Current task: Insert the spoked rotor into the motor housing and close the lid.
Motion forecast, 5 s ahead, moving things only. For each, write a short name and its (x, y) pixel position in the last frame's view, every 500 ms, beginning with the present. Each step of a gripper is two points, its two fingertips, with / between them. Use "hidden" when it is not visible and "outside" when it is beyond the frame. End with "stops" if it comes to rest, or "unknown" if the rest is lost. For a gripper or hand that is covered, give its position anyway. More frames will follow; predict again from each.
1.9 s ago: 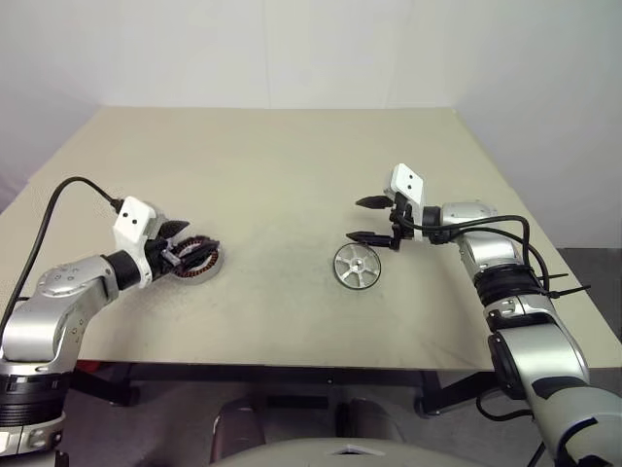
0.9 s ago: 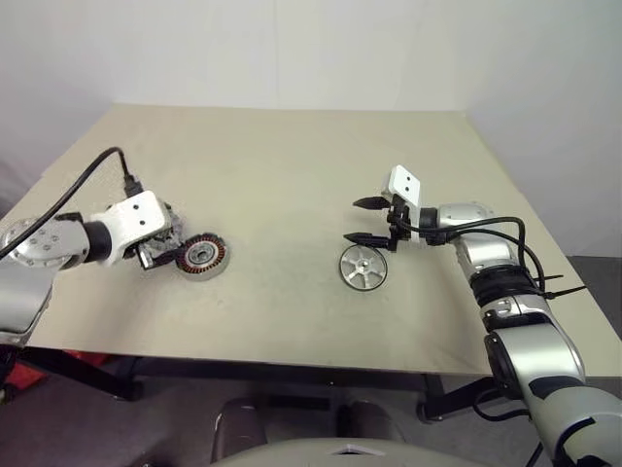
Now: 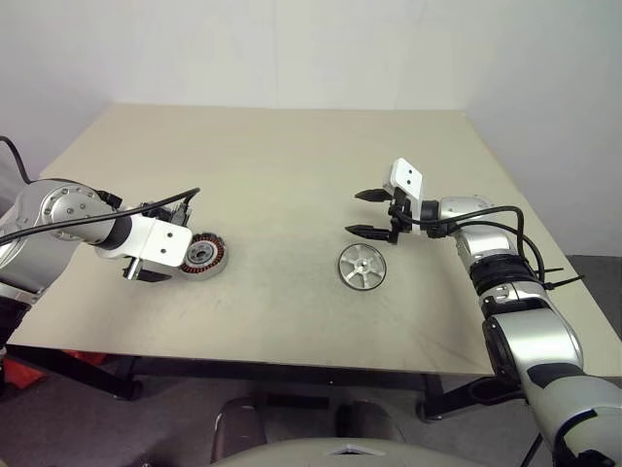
motor housing with copper coils: (202, 257) (203, 256) (203, 256) (203, 256) (203, 256) (203, 256) (203, 256) (203, 256) (208, 254) (212, 251) (217, 249)
left gripper: (190, 229)/(171, 277) (187, 239)/(162, 290) (194, 240)/(170, 289) (202, 242)/(178, 288) (205, 241)/(179, 286) (200, 242)/(168, 284) (205, 245)/(172, 285) (209, 247)/(175, 286) (216, 244)/(183, 281) (222, 243)/(188, 280) (228, 241)/(196, 276)
right gripper: (354, 196)/(344, 228) (351, 191)/(341, 223) (348, 187)/(338, 220) (346, 184)/(334, 217) (344, 183)/(332, 215) (343, 180)/(331, 213) (342, 177)/(330, 210) (341, 172)/(327, 204) (342, 165)/(327, 198) (342, 160)/(327, 194) (342, 160)/(327, 193)

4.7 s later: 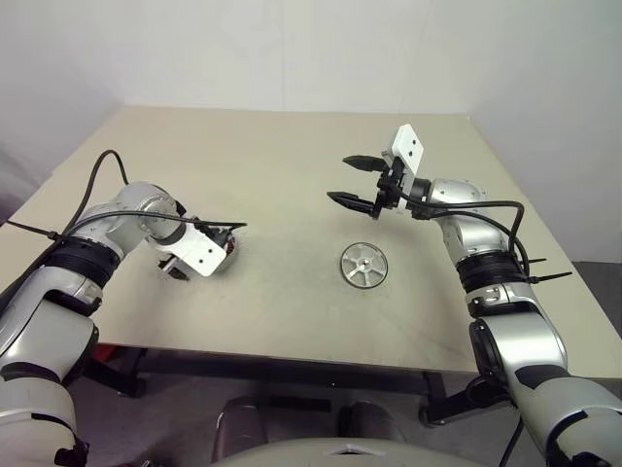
motor housing with copper coils: (213, 251) (220, 247) (227, 243) (252, 237) (278, 234) (300, 233) (300, 240) (300, 238) (291, 238) stops
left gripper: (223, 243)/(189, 280) (231, 240)/(200, 273) (240, 236)/(212, 265) (265, 231)/(239, 259) (291, 227)/(264, 255) (311, 225)/(283, 253) (312, 228)/(277, 259) (319, 224)/(294, 260) (233, 173)/(268, 193) (146, 207)/(192, 210) (96, 233)/(144, 227)

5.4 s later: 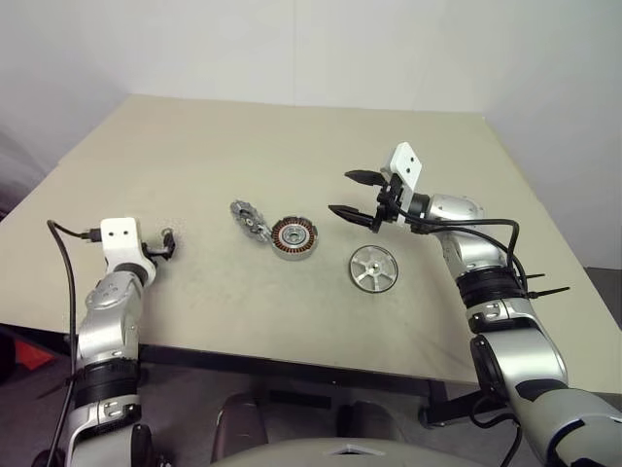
left gripper: (124, 237)/(170, 233) (146, 218)/(190, 214) (139, 233)/(180, 227) (141, 230)/(180, 225) (144, 235)/(178, 230) (146, 237)/(176, 233) (148, 235)/(176, 232) (154, 232)/(182, 228) (160, 232)/(186, 228) (164, 232)/(188, 228) (171, 232)/(184, 230)

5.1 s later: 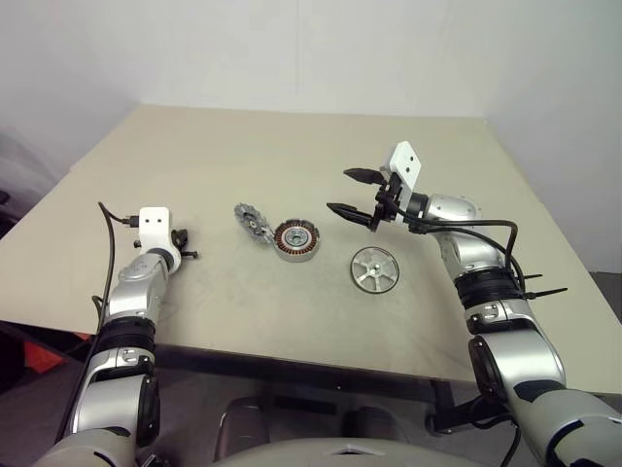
small metal washer: (175, 233) (171, 222) (222, 159) (280, 160) (306, 193) (315, 218) (312, 233) (310, 234) (307, 233) (304, 233) (301, 234)
left gripper: (173, 233)/(183, 231) (169, 221)/(179, 218) (219, 157)/(228, 157) (278, 157)/(284, 159) (304, 189)/(310, 193) (314, 213)/(318, 218) (312, 228)/(314, 233) (311, 229)/(312, 235) (307, 229)/(309, 234) (304, 228)/(307, 234) (305, 218)/(310, 226)

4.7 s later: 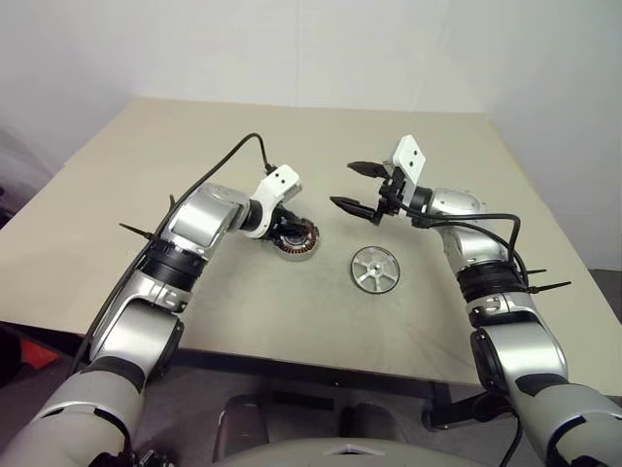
small metal washer: (303, 233) (300, 234) (297, 235) (296, 235) (294, 235) (293, 235) (292, 235) (292, 235) (291, 235) (290, 235) hidden
left gripper: (304, 226)/(307, 233) (305, 213)/(312, 221) (295, 182)/(307, 192) (244, 185)/(259, 191) (194, 188)/(211, 190) (168, 192)/(186, 192) (175, 197)/(193, 197) (174, 197)/(192, 197) (172, 199)/(190, 199) stops
right gripper: (347, 164)/(329, 197) (346, 163)/(329, 196) (342, 170)/(326, 201) (322, 195)/(312, 216) (302, 219)/(297, 231) (292, 233)/(290, 239) (300, 234)/(299, 240) (307, 236)/(307, 243) (299, 235)/(299, 242) (292, 233)/(292, 240) (288, 233)/(288, 240)

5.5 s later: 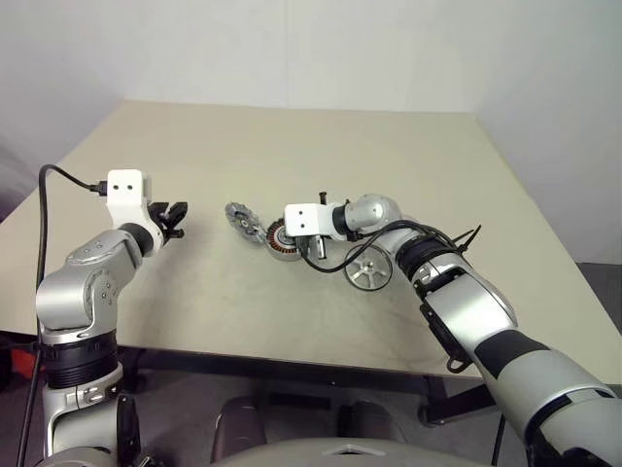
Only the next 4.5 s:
left gripper: (168, 203)/(187, 203) (164, 202)/(184, 202) (165, 204)/(184, 204) (168, 205)/(186, 205) (167, 206)/(186, 206) (167, 208)/(185, 208) (166, 208)/(185, 208) (165, 208)/(184, 208) (171, 212)/(188, 212) (181, 217)/(199, 218)
right gripper: (287, 233)/(287, 239) (284, 233)/(284, 239) (282, 233)/(282, 240) (280, 234)/(280, 240) (281, 232)/(280, 237) (282, 225)/(281, 231) (281, 230)/(280, 235) (289, 211)/(288, 217) (352, 195)/(347, 215) (388, 234)/(386, 253)

